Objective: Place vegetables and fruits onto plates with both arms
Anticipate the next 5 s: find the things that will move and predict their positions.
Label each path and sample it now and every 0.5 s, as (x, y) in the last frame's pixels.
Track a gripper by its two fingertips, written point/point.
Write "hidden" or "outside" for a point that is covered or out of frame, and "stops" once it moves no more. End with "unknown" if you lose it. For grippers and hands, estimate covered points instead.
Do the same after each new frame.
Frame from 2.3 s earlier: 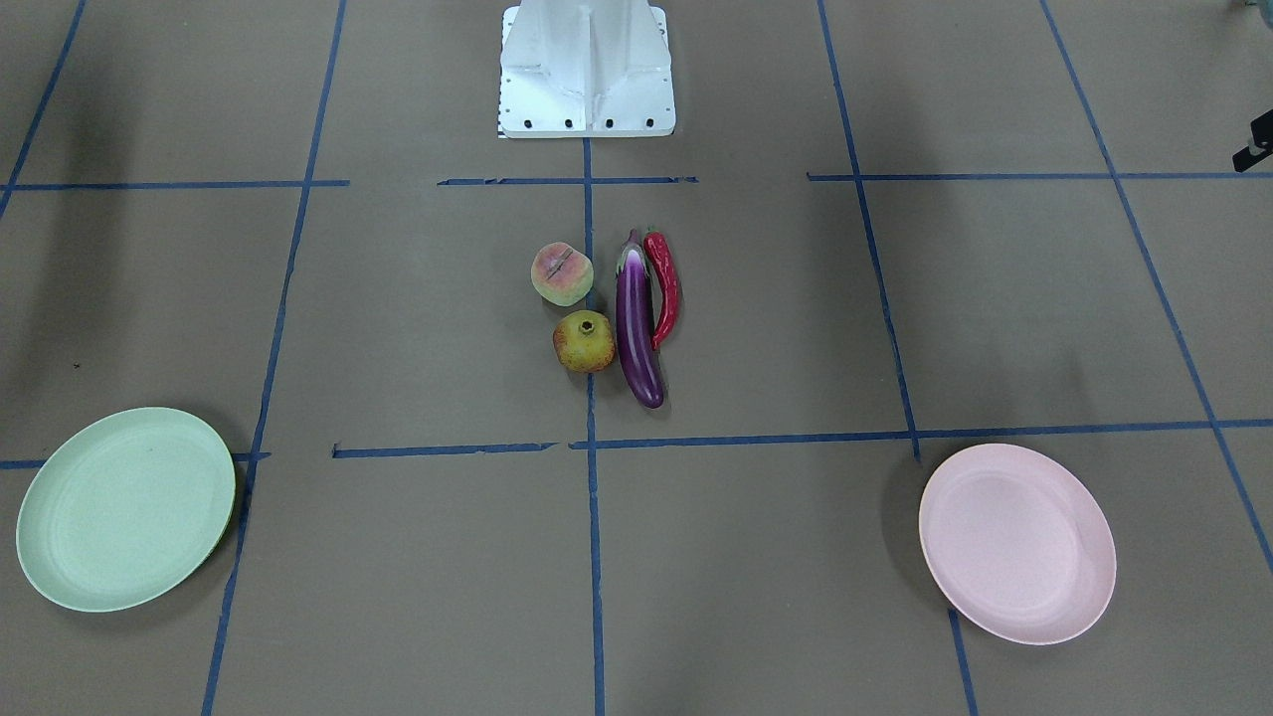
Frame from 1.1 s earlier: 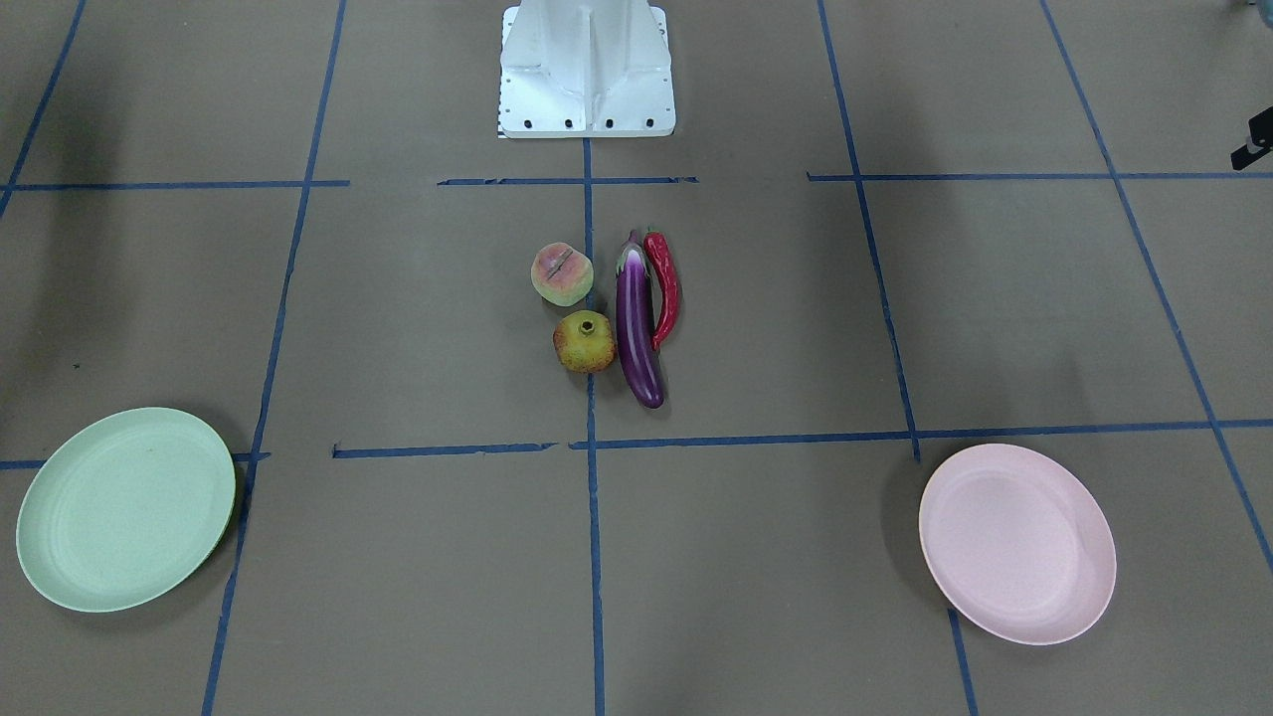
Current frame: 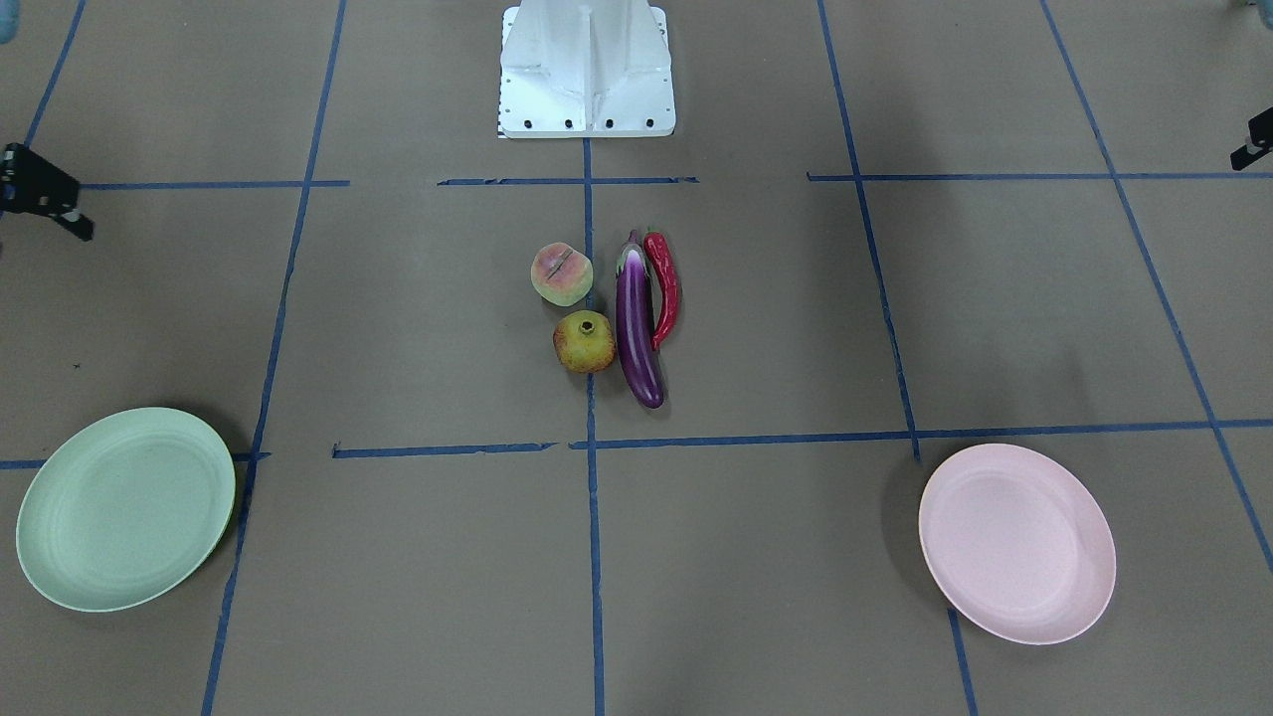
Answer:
pink-green peach: (561, 273) (561, 273) (561, 272) (556, 272) (551, 271) (509, 285) (308, 362) (107, 438) (79, 472) (68, 495) (68, 495)
red chili pepper: (666, 286) (666, 286) (666, 286) (666, 286) (666, 286) (666, 286) (666, 286) (666, 286) (666, 286) (675, 282) (715, 265)
robot's left gripper: outside/(1236, 164) outside/(1236, 164) outside/(1236, 165) outside/(1235, 165) outside/(1235, 165) (1259, 196)/(1194, 174) (1078, 244)/(1015, 223) (794, 257)/(728, 244) (696, 268)/(631, 257) (667, 284)/(605, 274) (650, 298)/(602, 291)
robot's right gripper: (90, 235)/(4, 255) (397, 220)/(320, 233) (555, 262)/(481, 270) (587, 267)/(518, 278) (598, 275)/(534, 288) (553, 265)/(494, 278) (326, 299)/(257, 317) (135, 425)/(54, 445) (103, 485)/(20, 504) (117, 490)/(19, 515) (133, 487)/(34, 514)

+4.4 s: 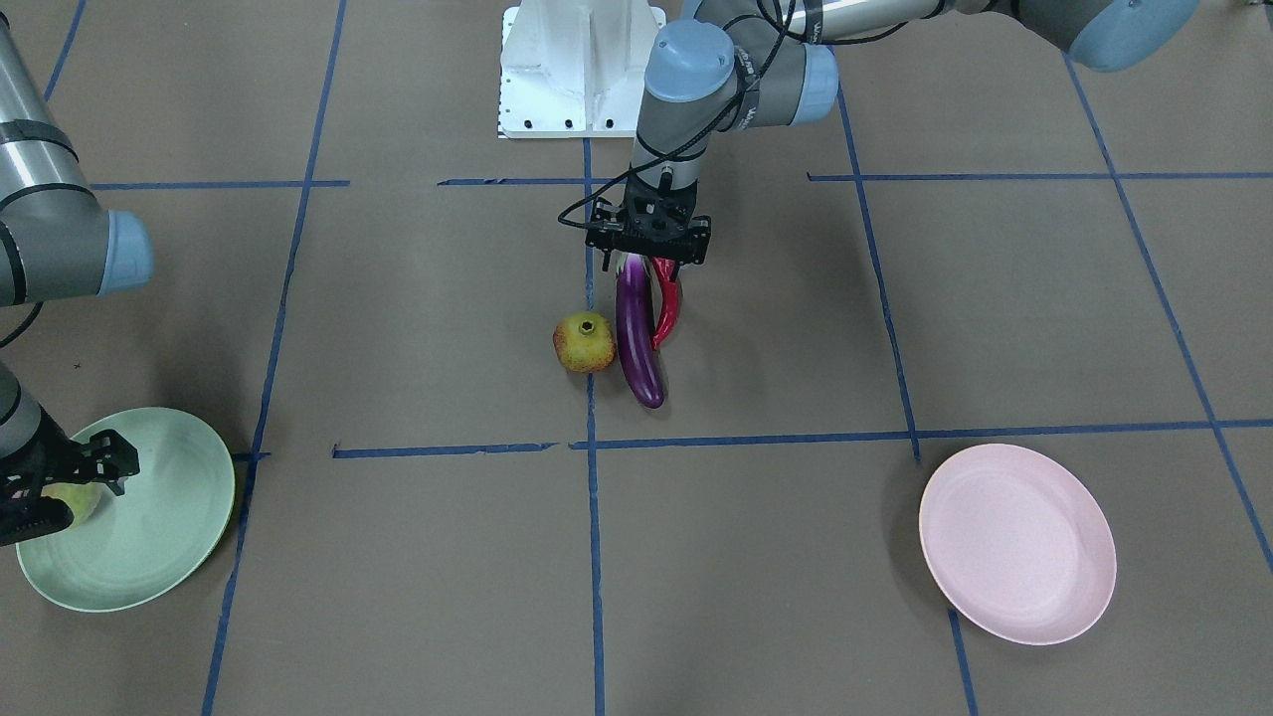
purple eggplant: (636, 322) (633, 323) (631, 325) (654, 342) (774, 411) (906, 485) (1039, 560) (1050, 601) (1052, 607) (1063, 600) (1058, 597)
red chili pepper: (666, 286) (706, 269) (745, 252) (794, 213) stops
robot's left gripper: (670, 280)/(607, 270) (654, 295)/(600, 287) (633, 299)/(609, 296) (673, 317)/(646, 314) (873, 400)/(847, 399) (1013, 474)/(987, 473) (1051, 516)/(1025, 514) (1048, 547)/(1023, 545) (1069, 552)/(993, 545) (1037, 541)/(956, 530) (1015, 522)/(938, 510)
robot's right gripper: (115, 490)/(18, 513) (127, 490)/(28, 516) (200, 463)/(108, 489) (375, 397)/(296, 414) (550, 329)/(477, 338) (610, 303)/(540, 313) (604, 328)/(535, 338) stops

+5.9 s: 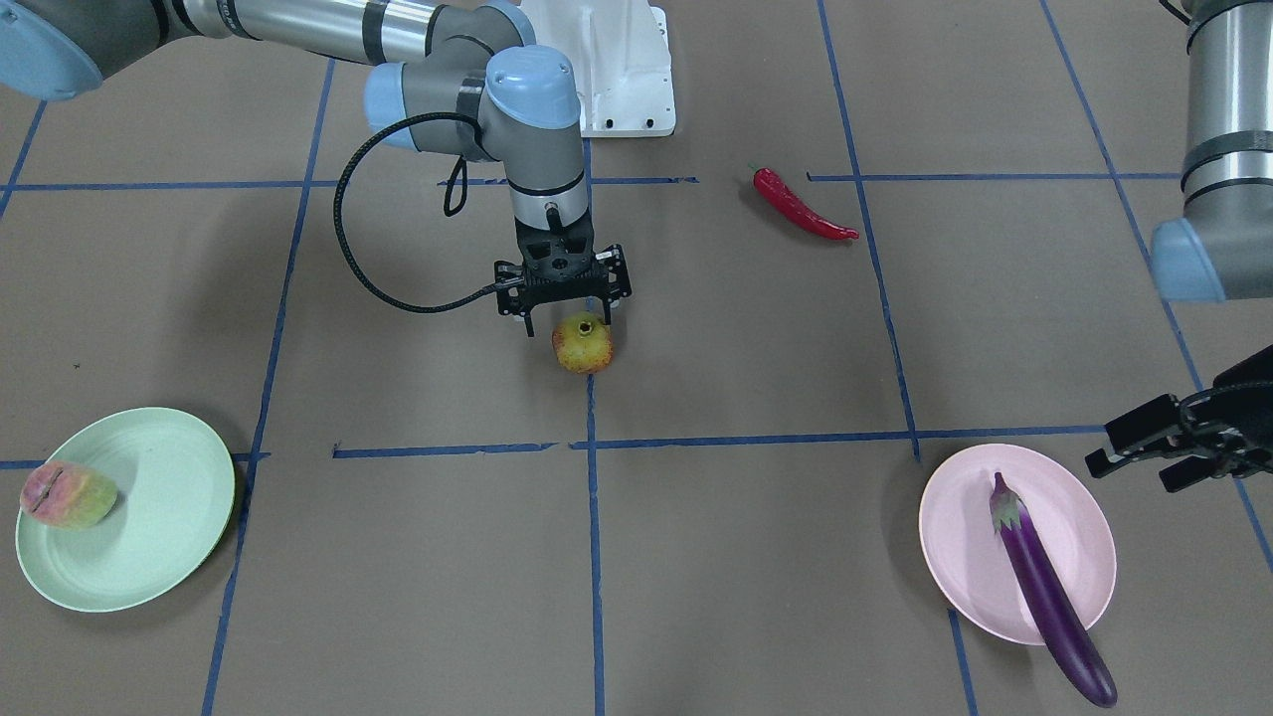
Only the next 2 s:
robot's left gripper: (1157, 486)/(1087, 472) (1247, 478)/(1174, 461) outside/(1241, 454) outside outside

